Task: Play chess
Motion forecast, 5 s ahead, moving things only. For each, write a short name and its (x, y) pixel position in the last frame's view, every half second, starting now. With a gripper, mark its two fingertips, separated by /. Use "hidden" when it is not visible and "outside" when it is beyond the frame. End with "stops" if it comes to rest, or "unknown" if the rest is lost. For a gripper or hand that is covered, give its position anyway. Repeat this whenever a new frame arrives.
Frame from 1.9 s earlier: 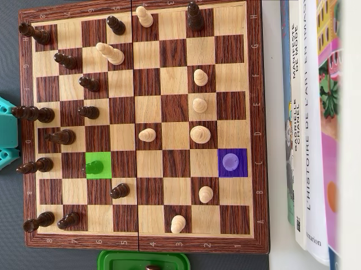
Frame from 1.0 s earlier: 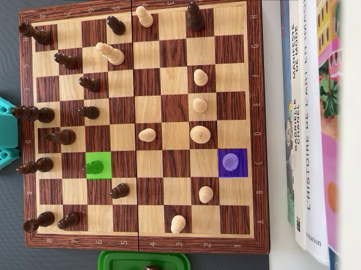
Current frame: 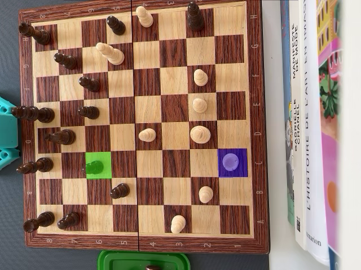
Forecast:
gripper: outside outside outside outside outside outside outside (67, 193)/(62, 221) (57, 170)/(54, 190) (53, 160)/(51, 177) (58, 156)/(56, 172)

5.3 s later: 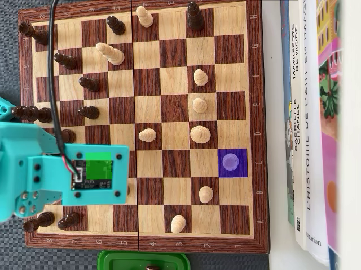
black pawn: hidden hidden hidden hidden hidden hidden hidden hidden hidden (61, 197) (71, 219)
gripper: (72, 156)/(71, 171) (82, 155)/(80, 169) (83, 155)/(82, 169) (87, 157)/(85, 171) (87, 157)/(85, 171) (91, 158)/(90, 172) (91, 159)/(90, 167) (91, 159)/(91, 163) (84, 160)/(84, 163) (69, 176)/(68, 179) (57, 226)/(56, 230)

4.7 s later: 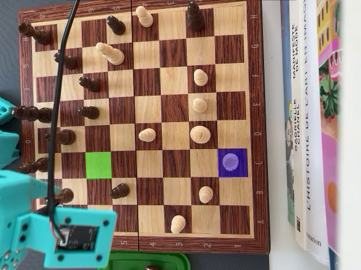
black pawn: (61, 197) (77, 233) (96, 258) (112, 261) (116, 262) (120, 261) (124, 261) stops
gripper: (60, 191)/(59, 195) (68, 239)/(67, 242) (100, 259)/(99, 263) (118, 265)/(117, 268) (120, 265)/(120, 268) (120, 266)/outside (121, 266)/outside (151, 240)/(150, 254) (174, 173)/(174, 188) (211, 157)/(212, 171) (230, 152)/(231, 166)

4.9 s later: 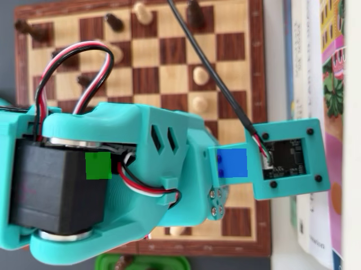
gripper: (228, 157)/(229, 171) (236, 146)/(237, 159) (239, 151)/(240, 163) (239, 158)/(240, 170) (244, 159)/(244, 171) (244, 159)/(245, 171) (240, 152)/(241, 165) (241, 152)/(241, 165) (239, 152)/(240, 164) (236, 151)/(237, 163) (236, 151)/(236, 158)

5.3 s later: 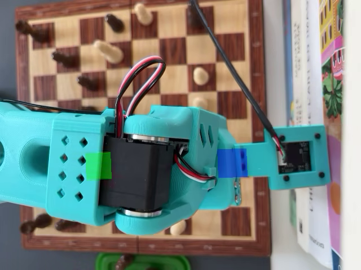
gripper: (236, 152)/(236, 159) (228, 153)/(228, 160) (207, 165)/(207, 173) (166, 164)/(166, 172) (128, 157)/(128, 164) (100, 150)/(100, 157) (86, 153)/(86, 160) (81, 158)/(81, 165) (84, 160)/(83, 166) (85, 158)/(84, 164) (88, 158)/(87, 164)

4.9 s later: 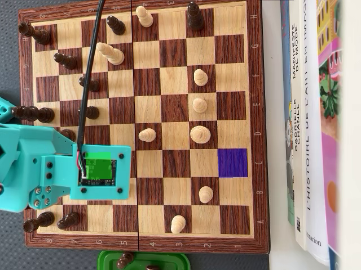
gripper: (88, 158)/(87, 164) (88, 157)/(87, 163) (89, 155)/(88, 163) (89, 155)/(88, 168) (94, 157)/(92, 171) (92, 161)/(91, 176) (82, 164)/(80, 181) (70, 153)/(68, 172) (87, 123)/(86, 143) (91, 113)/(90, 135) (56, 106)/(53, 134)

